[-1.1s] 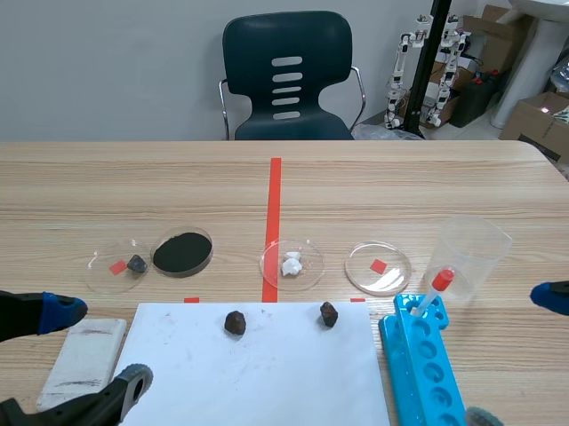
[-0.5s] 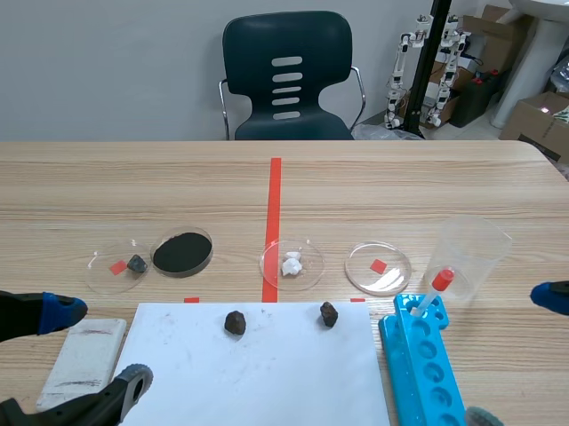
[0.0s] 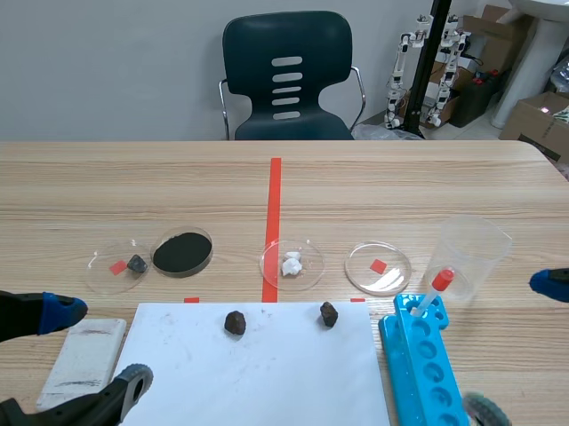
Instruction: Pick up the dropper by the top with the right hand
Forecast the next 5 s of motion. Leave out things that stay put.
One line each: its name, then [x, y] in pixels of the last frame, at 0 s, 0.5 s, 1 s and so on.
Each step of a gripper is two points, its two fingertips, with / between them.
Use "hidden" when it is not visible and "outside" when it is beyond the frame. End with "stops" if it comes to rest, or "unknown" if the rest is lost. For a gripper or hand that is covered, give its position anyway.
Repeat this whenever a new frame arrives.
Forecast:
robot's right gripper: [477, 405]/[537, 289] [470, 374]/[526, 297] [433, 320]/[485, 264] [406, 309]/[457, 249] [400, 317]/[449, 256] [407, 317]/[456, 260] [414, 309]/[452, 265] [421, 302]/[450, 271] [428, 296]/[448, 274] [435, 288]/[442, 281] [438, 286]/[441, 283]

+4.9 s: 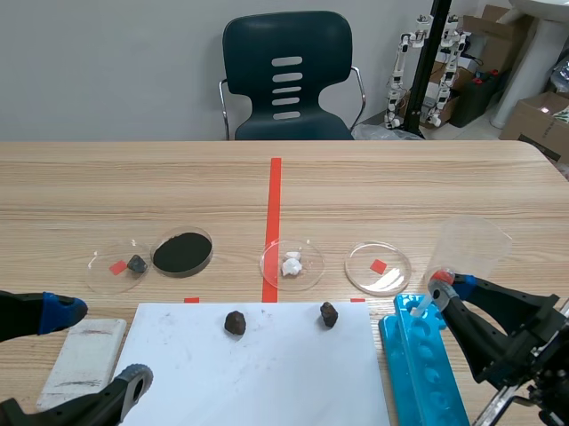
clear dropper with red top: [429, 297] [434, 281] [452, 264] [485, 286] [496, 367] [484, 395] [471, 423] stops
robot's right gripper: [437, 286]/[440, 284] [453, 266]/[456, 264] [466, 232]/[469, 229] [500, 265]/[503, 261] [530, 337]/[534, 331] [492, 403]/[495, 395] outside stops

